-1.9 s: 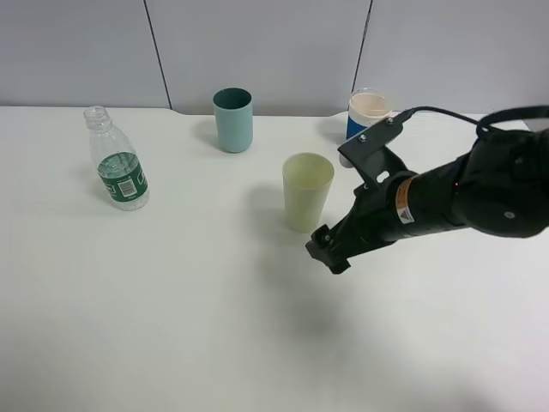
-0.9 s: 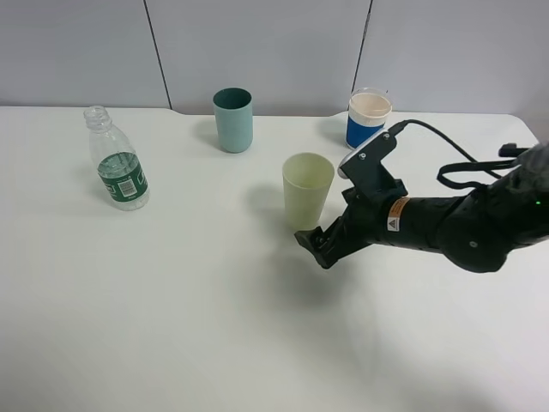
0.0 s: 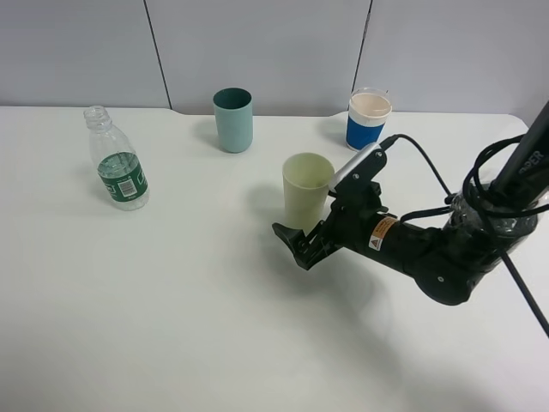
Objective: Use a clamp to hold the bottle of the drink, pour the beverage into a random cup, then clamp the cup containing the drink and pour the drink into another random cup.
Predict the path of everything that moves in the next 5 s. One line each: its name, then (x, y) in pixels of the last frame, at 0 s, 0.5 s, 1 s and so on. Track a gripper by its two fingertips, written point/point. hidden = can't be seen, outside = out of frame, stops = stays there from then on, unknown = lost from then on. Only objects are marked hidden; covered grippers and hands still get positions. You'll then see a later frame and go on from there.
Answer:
pale green cup: (306, 192) (306, 192) (306, 192) (306, 192) (306, 192) (311, 170) (316, 148) (324, 121) (314, 77) (310, 51) (300, 43)
black robot gripper: (273, 226)/(326, 193) (270, 227)/(323, 196) (267, 223)/(319, 191) (267, 222)/(319, 190) (274, 214)/(321, 189) (279, 190)/(326, 170) (285, 166)/(332, 151) (293, 137)/(341, 127) (285, 98)/(330, 87) (285, 67)/(325, 57) (281, 50)/(316, 41)

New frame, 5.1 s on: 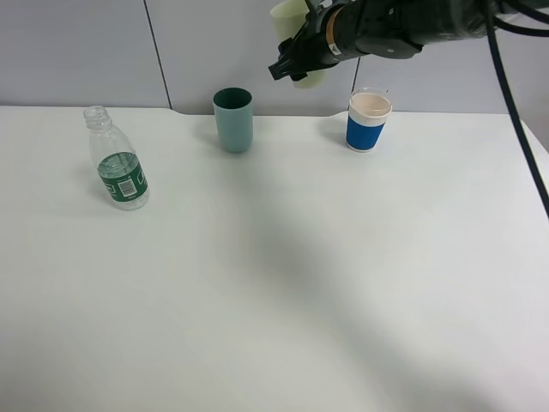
pale green cup: (298, 42) (270, 42) (265, 51) (266, 52) (267, 53) (266, 50) (267, 45) (268, 39) (268, 38) (268, 34) (268, 31)
black robot gripper: (280, 47)/(314, 39) (248, 51)/(284, 35) (243, 64)/(278, 39) (249, 69)/(275, 39) (256, 75)/(272, 38) (258, 76)/(270, 33) (259, 73)/(269, 28) (261, 70)/(268, 22) (262, 70)/(267, 21) (264, 67)/(265, 17) (268, 66)/(264, 14)

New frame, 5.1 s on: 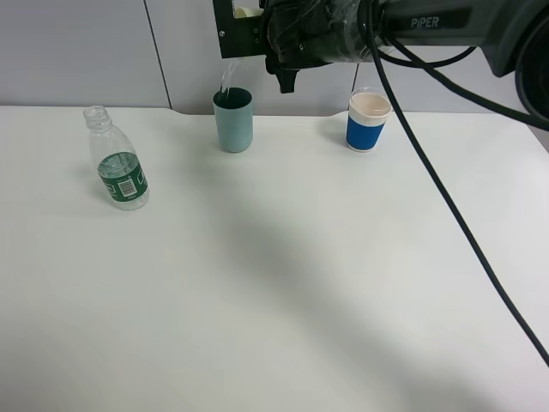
pale green cup: (269, 30) (269, 29) (270, 26) (270, 25) (266, 23) (263, 19) (264, 24) (265, 44) (258, 22) (236, 13) (216, 45)
black robot gripper: (269, 65)/(263, 14) (269, 65)/(263, 13) (273, 63)/(263, 10) (275, 61)/(263, 9) (273, 60)/(257, 8) (272, 58)/(254, 6) (267, 60)/(258, 10) (249, 64)/(273, 29) (230, 36)/(273, 16) (206, 26)/(256, 14) (187, 55)/(237, 49)

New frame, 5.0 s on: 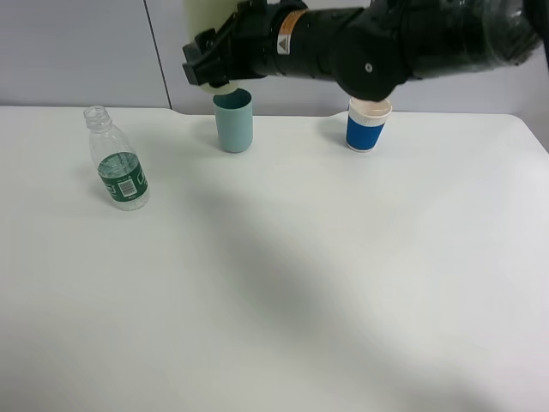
pale green cup: (214, 39) (238, 106) (261, 148) (270, 182) (270, 189) stops
black robot gripper: (185, 49)/(235, 43) (211, 130)/(259, 116) (236, 167)/(280, 153) (247, 197)/(288, 183) (247, 204)/(288, 189) (232, 185)/(287, 155) (270, 129)/(330, 97) (357, 82)/(426, 55) (421, 63)/(498, 39) outside outside

